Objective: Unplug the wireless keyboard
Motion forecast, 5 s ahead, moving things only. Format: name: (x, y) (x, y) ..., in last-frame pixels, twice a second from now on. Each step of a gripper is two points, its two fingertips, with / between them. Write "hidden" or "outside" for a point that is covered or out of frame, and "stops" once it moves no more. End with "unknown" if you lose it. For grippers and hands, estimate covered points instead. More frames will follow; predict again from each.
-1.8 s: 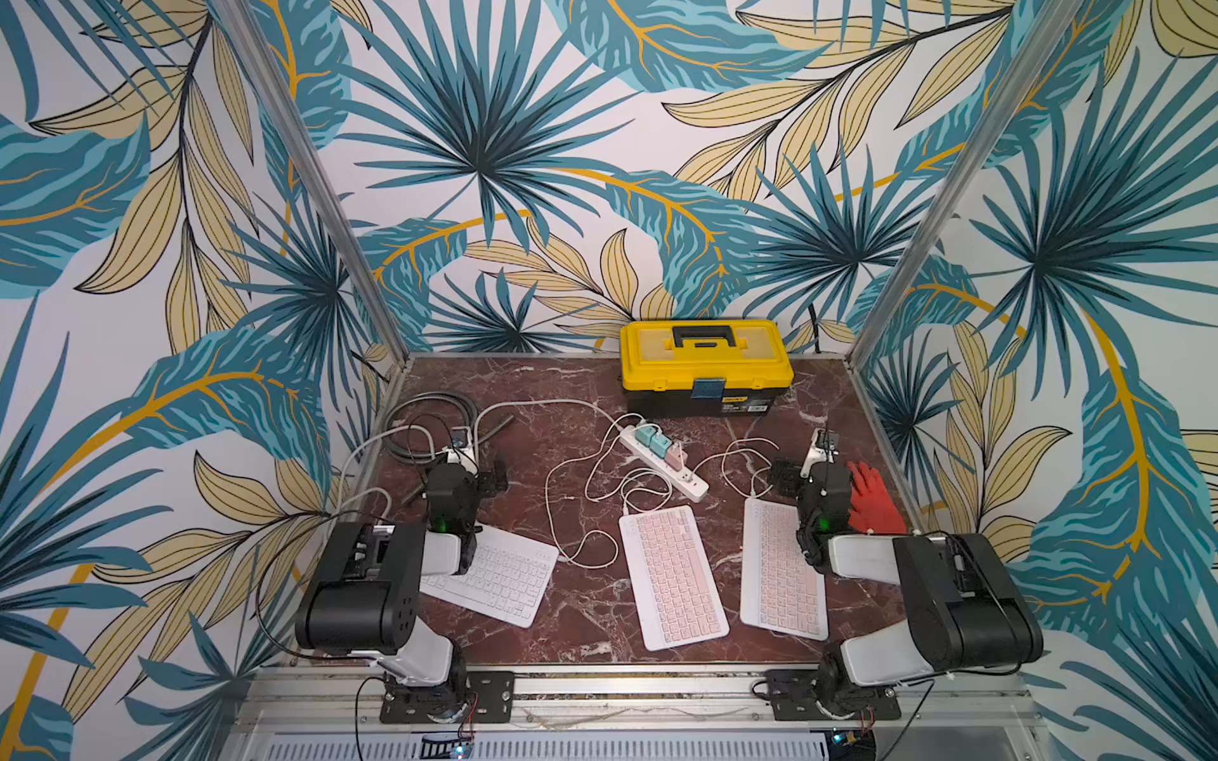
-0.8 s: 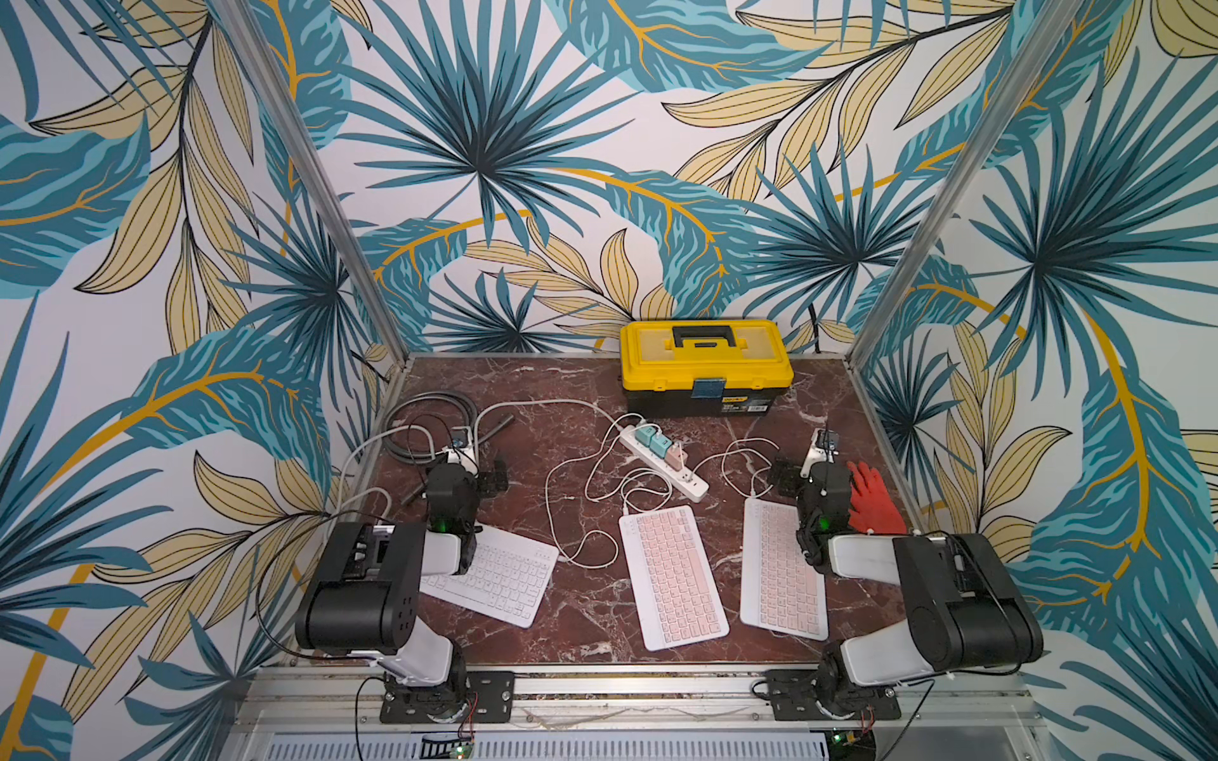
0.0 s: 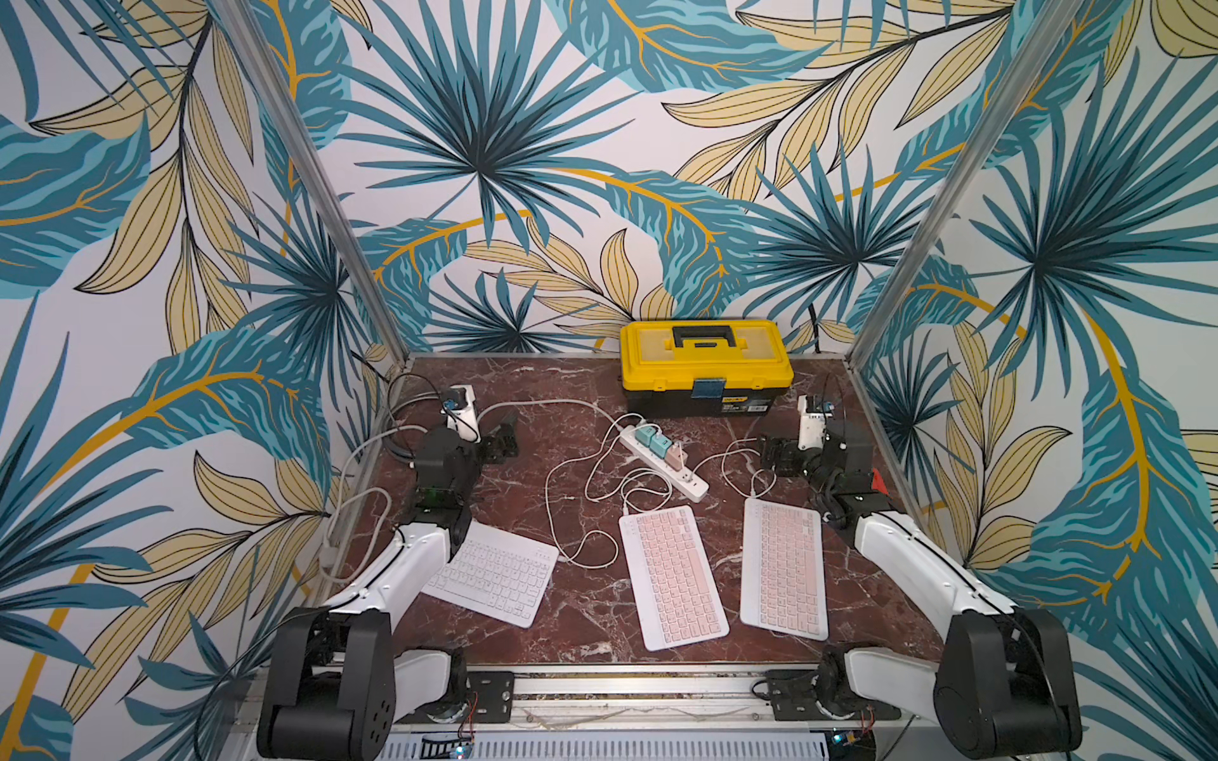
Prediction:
left gripper: (510, 430)/(514, 451) (592, 439)/(594, 464) (638, 447)/(634, 472) (653, 438)/(641, 464) stops
right gripper: (761, 460)/(763, 439) (737, 476)/(735, 455) (723, 472)/(719, 451) (695, 478)/(687, 459) (690, 473)/(682, 454) (683, 467)/(678, 450) (674, 468)/(671, 451) (666, 460)/(666, 449) stops

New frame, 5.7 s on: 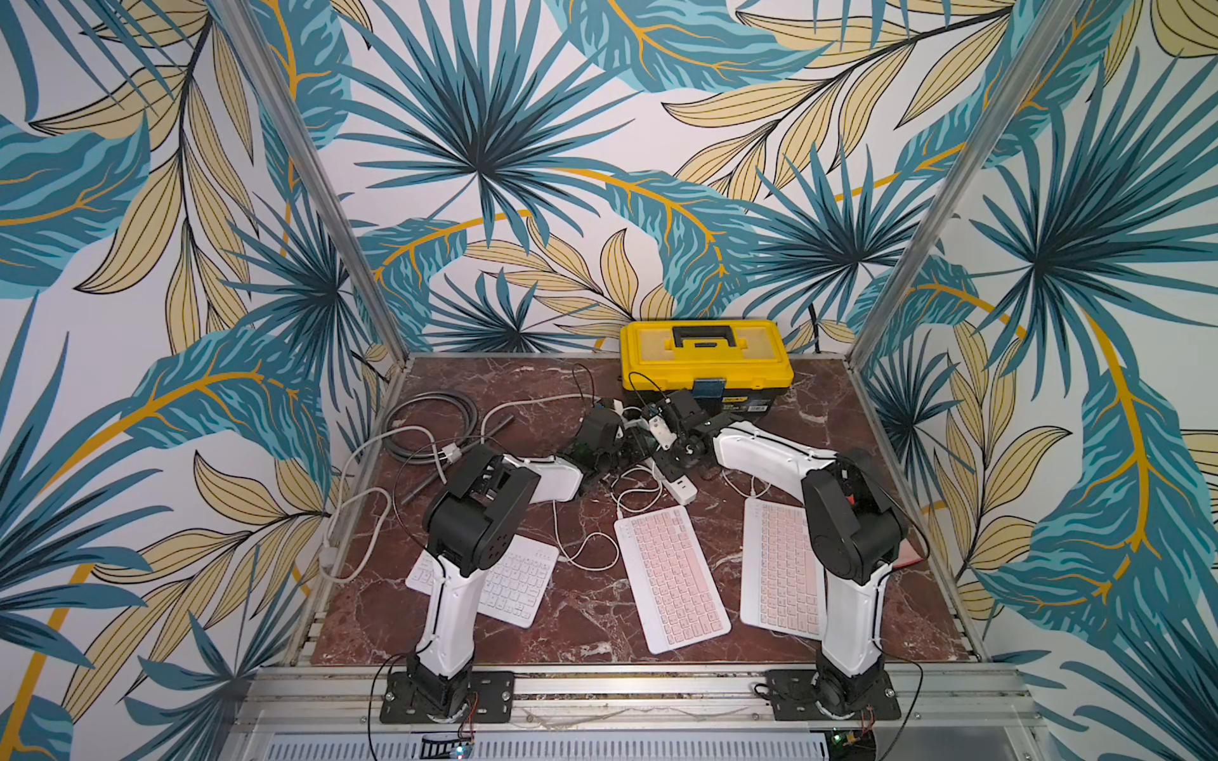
pink USB charger: hidden hidden (695, 455) (699, 464) (702, 471) (703, 472) (698, 463) (705, 458) (709, 455) (715, 452) (727, 444)
right gripper: (664, 468)/(660, 457) (673, 456)/(671, 445) (694, 461)/(691, 450) (702, 472)/(699, 460) (708, 480)/(704, 467) (711, 482)/(706, 469) (707, 477)/(705, 462) (705, 466)/(704, 452) (712, 463)/(710, 451) (718, 460)/(717, 448) (727, 453)/(729, 442)

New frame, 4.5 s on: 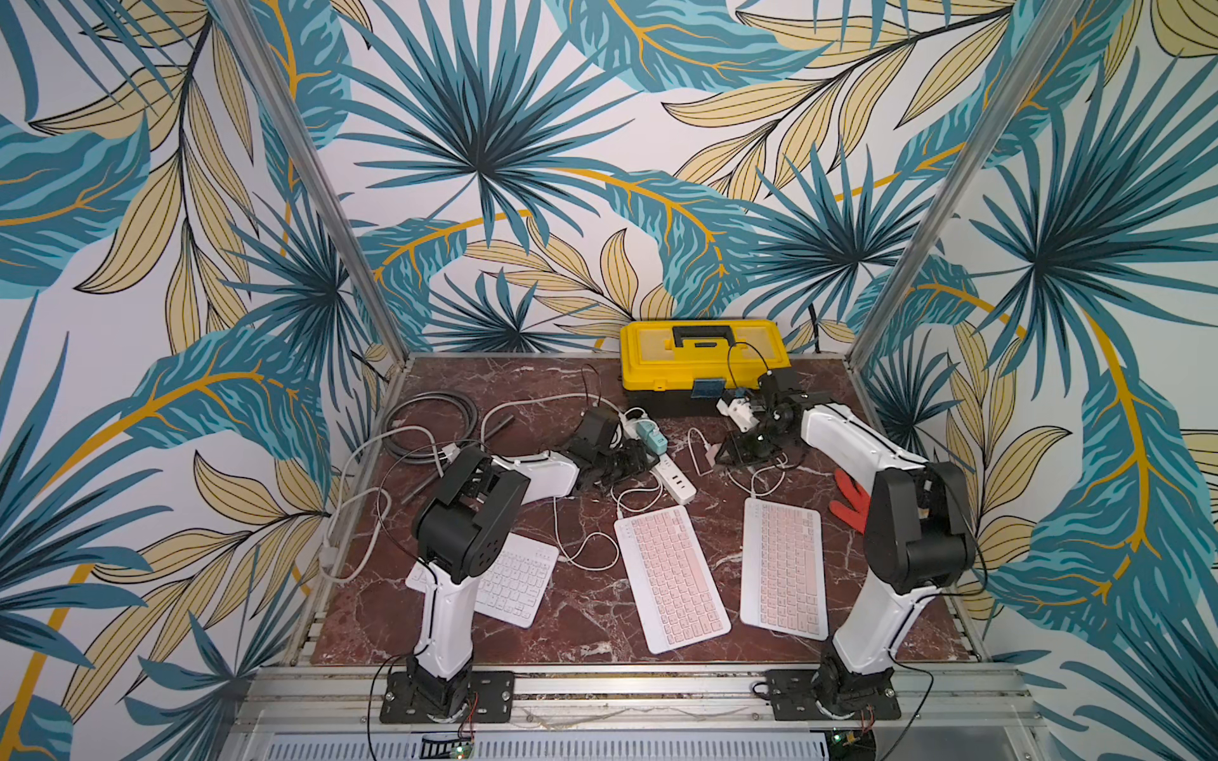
pink USB charger: (714, 453) (727, 444) (724, 447) (721, 451) (718, 449) (707, 437) (706, 420) (706, 418) (705, 423) (702, 432) (697, 445)
left gripper: (653, 453)/(643, 468) (670, 436)/(662, 455) (684, 436)/(676, 454) (697, 436)/(690, 453) (702, 434)/(694, 451) (693, 430)/(688, 444) (697, 422)/(695, 434) (700, 420)/(698, 431) (699, 424)/(697, 433) (698, 430)/(696, 439) (693, 441)/(691, 450)
right gripper: (718, 460)/(716, 449) (727, 453)/(729, 442) (725, 457)/(727, 446) (723, 460)/(725, 451) (720, 459)/(722, 449) (710, 448)/(712, 438) (711, 433)/(713, 423) (712, 431)/(714, 422) (715, 436)/(718, 426) (722, 444)/(726, 432) (730, 452)/(733, 438)

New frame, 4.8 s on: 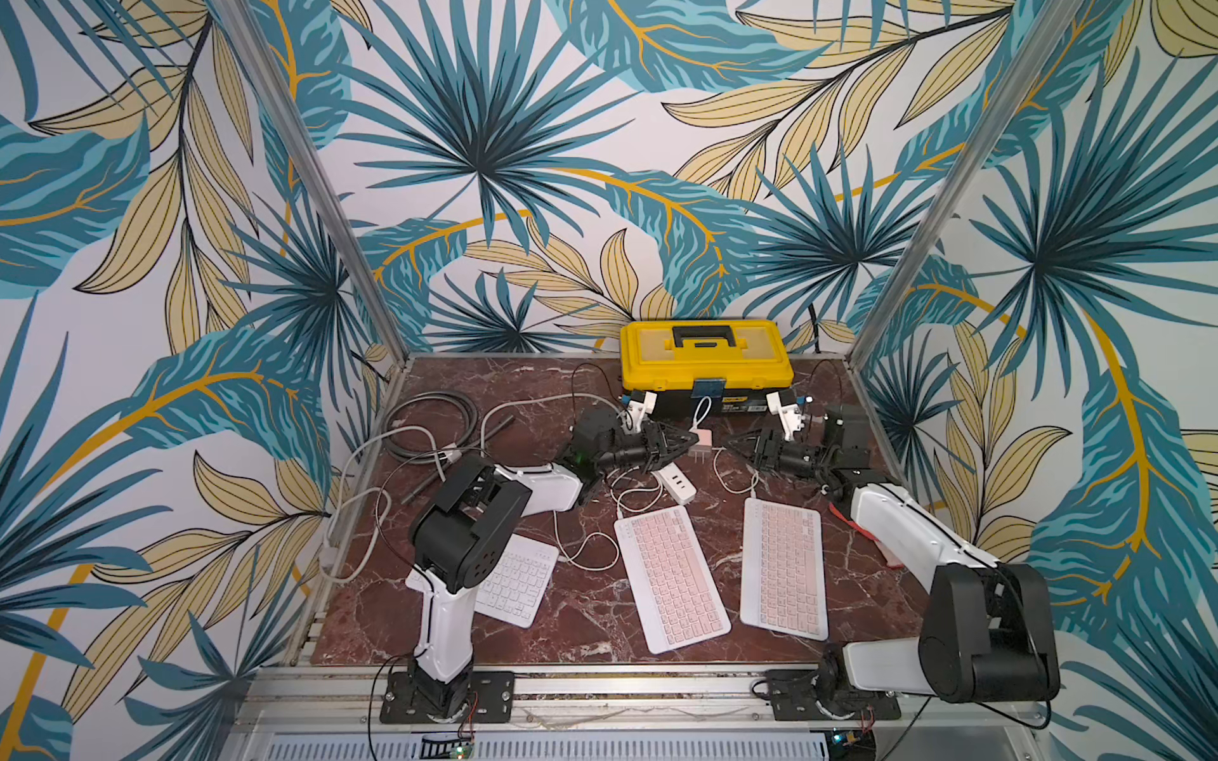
pink USB charger: (700, 438) (691, 459) (697, 481) (700, 487) (699, 489) (697, 490) (697, 489) (700, 483) stops
left gripper: (697, 434)/(695, 443) (687, 455)/(685, 464) (693, 478)/(691, 487) (697, 483)/(695, 493) (696, 484)/(693, 494) (695, 485)/(692, 496) (696, 483)/(691, 495) (698, 479)/(693, 490) stops
right gripper: (727, 449)/(731, 436) (735, 457)/(738, 443) (729, 472)/(731, 457) (714, 474)/(714, 459) (714, 476)/(713, 461) stops

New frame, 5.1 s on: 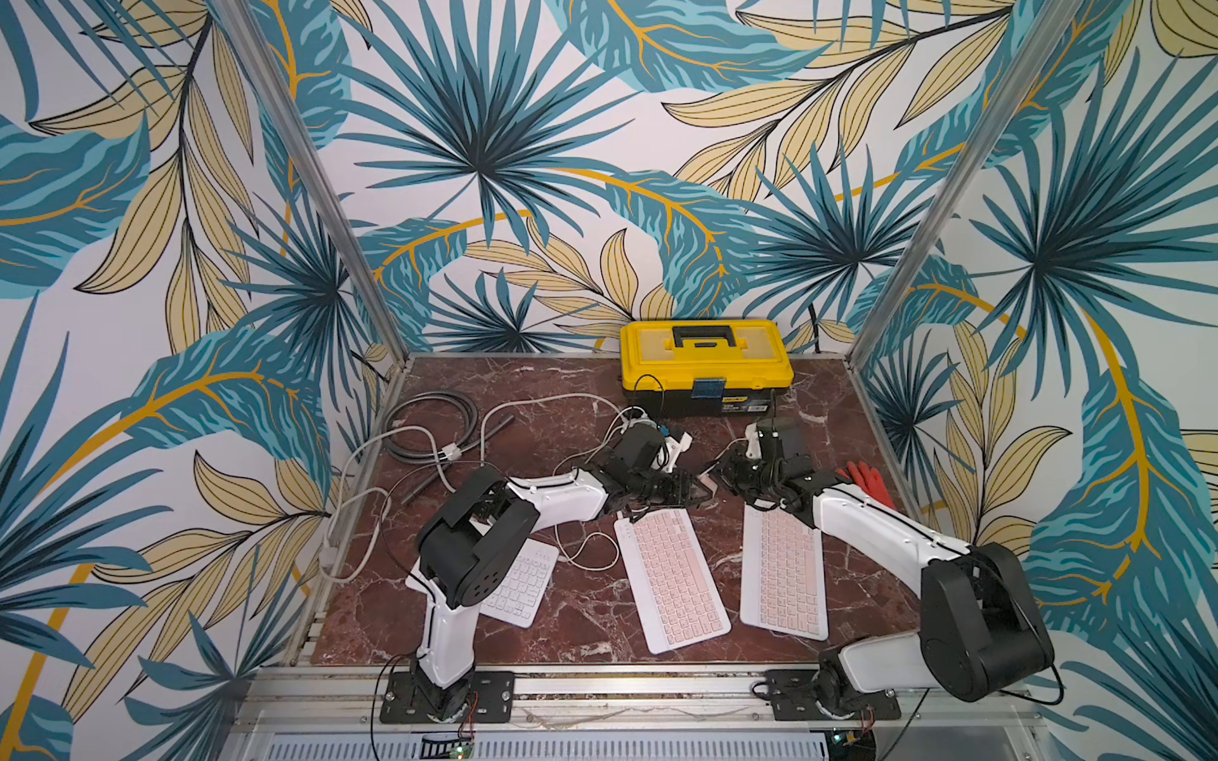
pink USB charger: (706, 481) (705, 480) (704, 457) hidden (712, 457) stops
left gripper: (704, 478)/(698, 489) (703, 476)/(697, 488) (706, 454)/(700, 466) (708, 449)/(702, 460) (712, 449)/(704, 464) (704, 439)/(698, 460) (708, 462)/(702, 483) (707, 471)/(701, 493) (706, 480)/(701, 502) stops
right gripper: (721, 478)/(721, 468) (733, 467)/(733, 459) (740, 455)/(740, 448) (746, 457)/(744, 449) (752, 460)/(750, 451) (769, 470)/(769, 457) (767, 495)/(765, 479) (761, 491)/(759, 475) (754, 487)/(752, 472) (749, 486)/(747, 471) (744, 487)/(742, 474)

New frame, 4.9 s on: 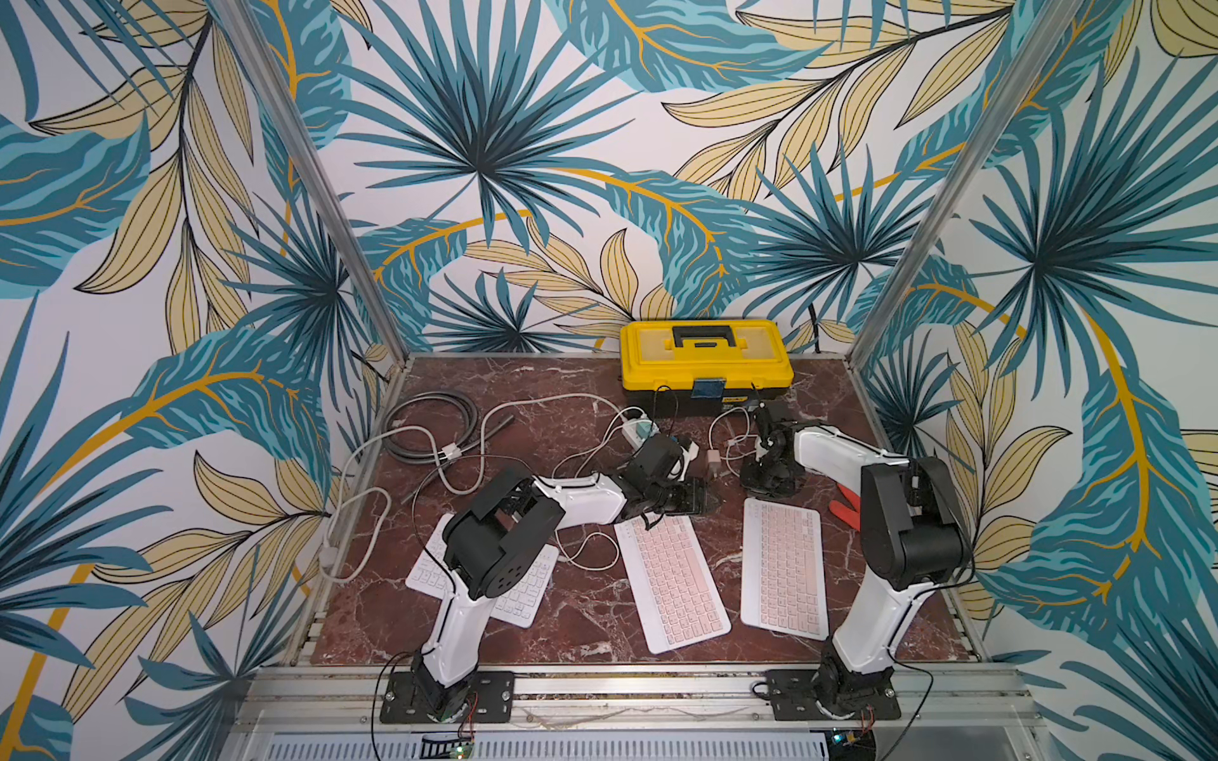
left gripper: (706, 485)/(700, 508) (706, 485)/(700, 508) (718, 493)/(710, 517) (733, 507)/(721, 528) (749, 520)/(732, 538) (756, 540)/(736, 554) (757, 549)/(737, 559) (762, 553)/(741, 562) (756, 551)/(737, 561) (751, 551)/(733, 560) (759, 565)/(736, 575)

